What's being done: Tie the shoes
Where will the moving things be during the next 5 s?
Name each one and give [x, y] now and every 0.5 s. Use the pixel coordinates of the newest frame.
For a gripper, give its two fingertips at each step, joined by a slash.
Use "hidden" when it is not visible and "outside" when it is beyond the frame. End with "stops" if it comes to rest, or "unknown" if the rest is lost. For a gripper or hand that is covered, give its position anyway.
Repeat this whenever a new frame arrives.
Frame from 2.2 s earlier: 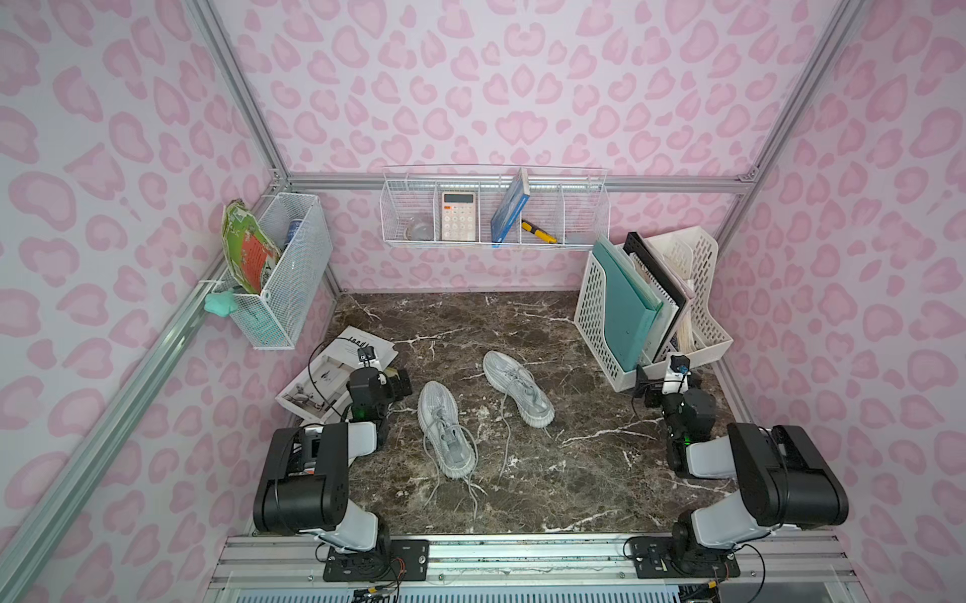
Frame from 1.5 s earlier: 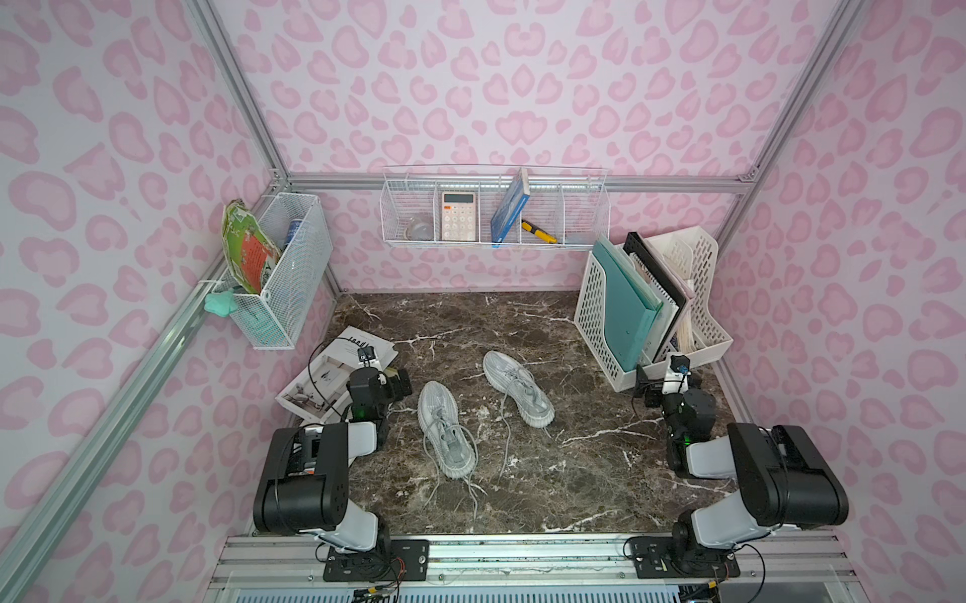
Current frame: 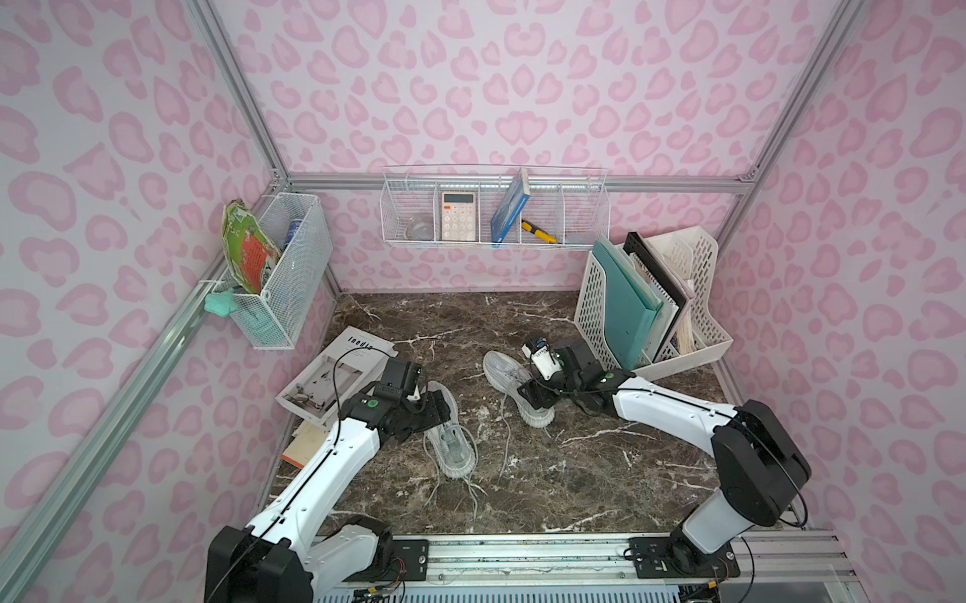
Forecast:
robot's left gripper: [422, 420]/[450, 407] [464, 397]/[490, 391] [475, 395]/[498, 390] [480, 410]/[495, 407] [490, 412]/[495, 412] [481, 394]/[482, 394] stops
robot's right gripper: [520, 389]/[539, 376] [535, 398]/[544, 392] [530, 412]/[538, 408] [534, 391]/[547, 387] [535, 397]/[548, 393] [530, 404]/[541, 400] [527, 390]/[537, 387] [517, 387]/[524, 384] [528, 390]/[533, 387] [515, 393]/[523, 389] [522, 385]/[525, 383]

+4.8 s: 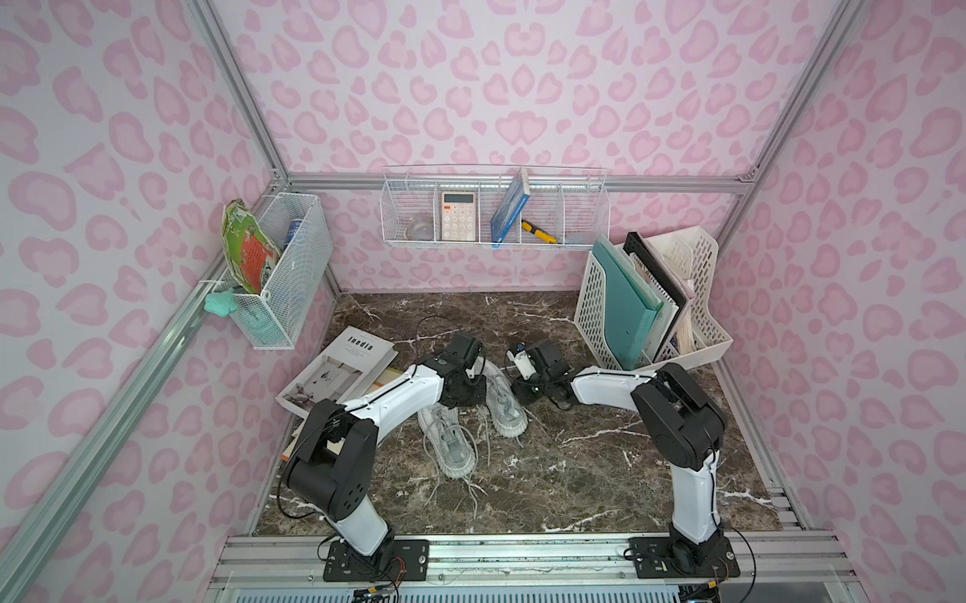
grey sneaker: [501, 395] [501, 395] [500, 395] [499, 394] [498, 393] [498, 393] [513, 390] stops
robot's left gripper: [477, 395]/[478, 395] [477, 397]/[477, 397] [483, 386]/[484, 386] [481, 385]/[481, 385] [481, 386]/[481, 386] [480, 386]/[481, 386] [485, 388]/[486, 388] [486, 378]/[487, 378] [487, 369]/[487, 369] [481, 365]/[482, 365] [479, 383]/[480, 383]
robot's right gripper: [512, 390]/[520, 385] [537, 387]/[539, 386] [510, 416]/[512, 415] [520, 394]/[528, 391] [516, 395]/[523, 390] [523, 394]/[523, 394] [551, 368]/[551, 368] [545, 363]/[545, 363] [536, 363]/[536, 363] [538, 362]/[538, 362] [548, 348]/[550, 347]

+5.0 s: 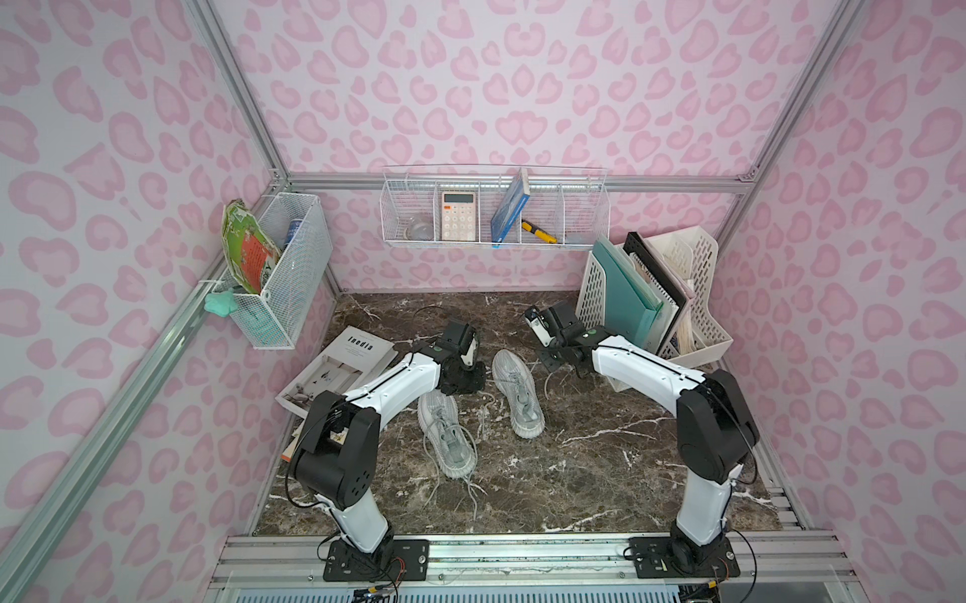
robot's left gripper: [479, 383]/[480, 383] [482, 383]/[483, 383] [482, 383]/[483, 383] [481, 385]/[482, 385] [481, 398]/[482, 398] [483, 402]/[484, 402] [483, 390]/[484, 390] [484, 382]/[485, 382] [485, 381]/[486, 381] [483, 388]/[491, 388] [485, 406]/[500, 408]
robot's right gripper: [548, 348]/[550, 347] [553, 385]/[565, 378] [553, 395]/[562, 390] [565, 390]/[565, 390] [526, 339]/[526, 339] [486, 360]/[487, 359] [506, 370]/[513, 366] [502, 380]/[510, 370] [497, 387]/[503, 375] [511, 377]/[511, 377] [516, 372]/[516, 372]

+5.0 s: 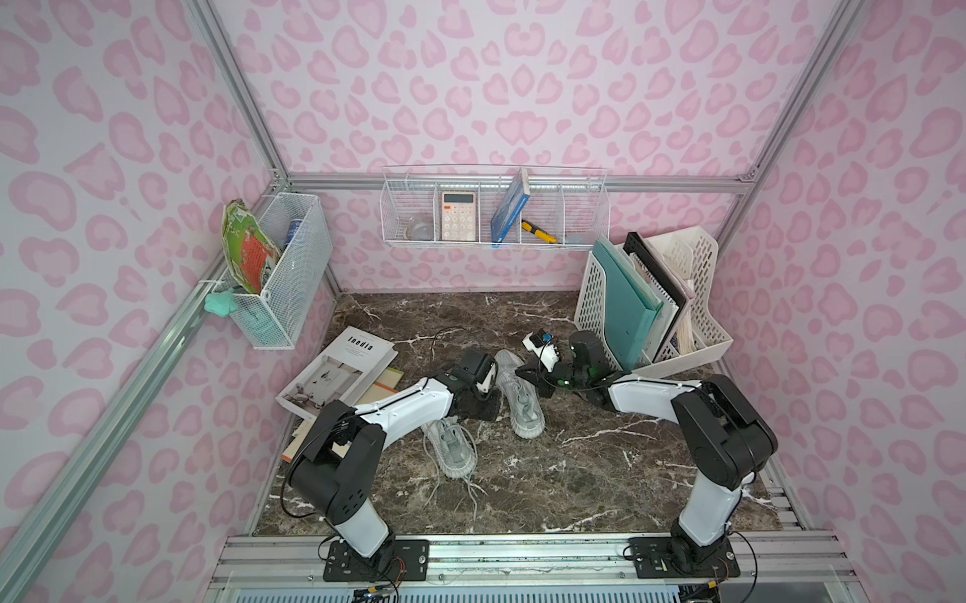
robot's left gripper: [485, 406]/[500, 408] [483, 415]/[490, 416] [483, 409]/[483, 409] [469, 386]/[470, 386] [452, 380]/[453, 381] [450, 384]/[451, 384] [460, 368]/[460, 368] [485, 358]/[485, 358] [493, 354]/[497, 355] [484, 350]/[499, 351] [477, 358]/[496, 358]
robot's right gripper: [516, 372]/[516, 372] [515, 372]/[515, 372] [513, 373]/[513, 373] [502, 391]/[506, 384] [509, 381]/[516, 372] [495, 377]/[503, 371] [494, 398]/[498, 393] [496, 409]/[501, 401] [497, 412]/[501, 402] [498, 411]/[503, 400] [502, 404]/[509, 389]

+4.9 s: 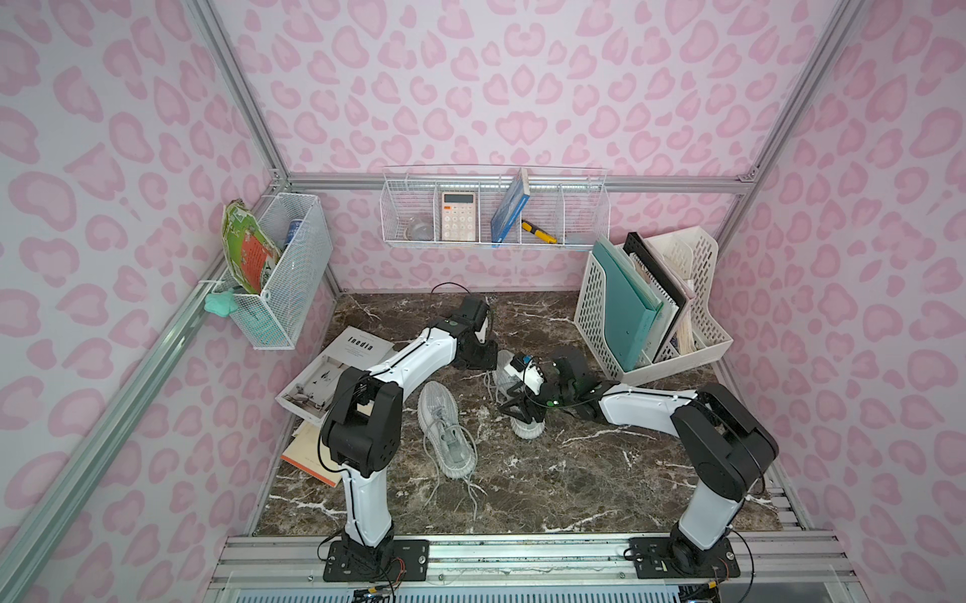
robot's left gripper: [478, 358]/[497, 358] [483, 375]/[500, 374] [490, 377]/[504, 378] [492, 378]/[506, 382] [496, 379]/[508, 383] [501, 381]/[509, 384] [504, 381]/[506, 381] [500, 379]/[501, 380] stops
robot's right gripper: [500, 409]/[507, 394] [513, 395]/[520, 381] [517, 398]/[524, 385] [517, 400]/[524, 387] [516, 399]/[523, 387] [516, 399]/[523, 387] [515, 401]/[521, 389] [514, 398]/[521, 387] [508, 398]/[512, 391] [499, 392]/[501, 389] [493, 392]/[493, 391]

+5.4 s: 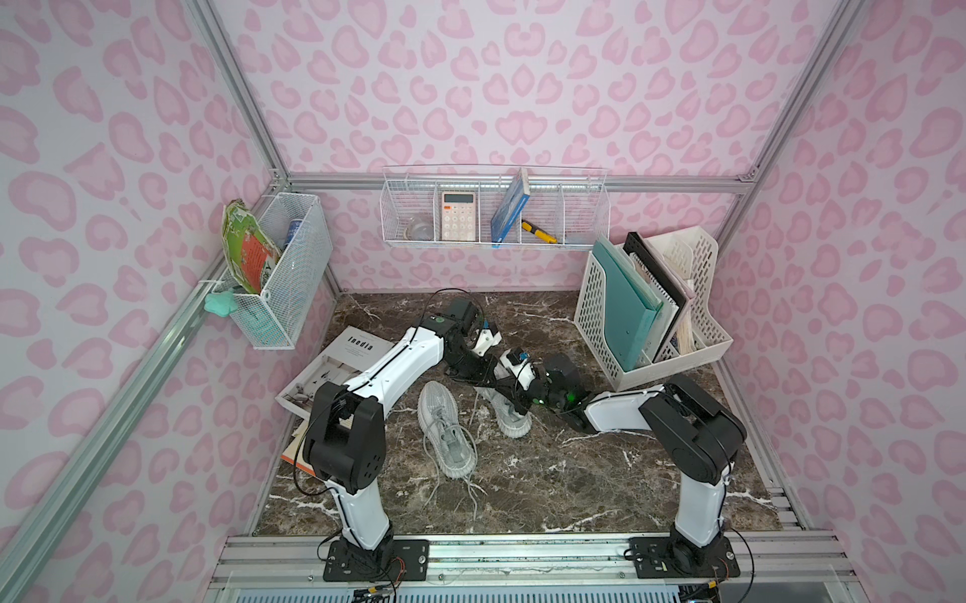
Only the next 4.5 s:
robot's right gripper: [494, 386]/[496, 384] [492, 382]/[497, 377] [494, 379]/[504, 372] [499, 374]/[509, 367] [509, 373]/[510, 373] [511, 374]/[511, 374] [526, 361]/[526, 361] [544, 354]/[544, 354] stops

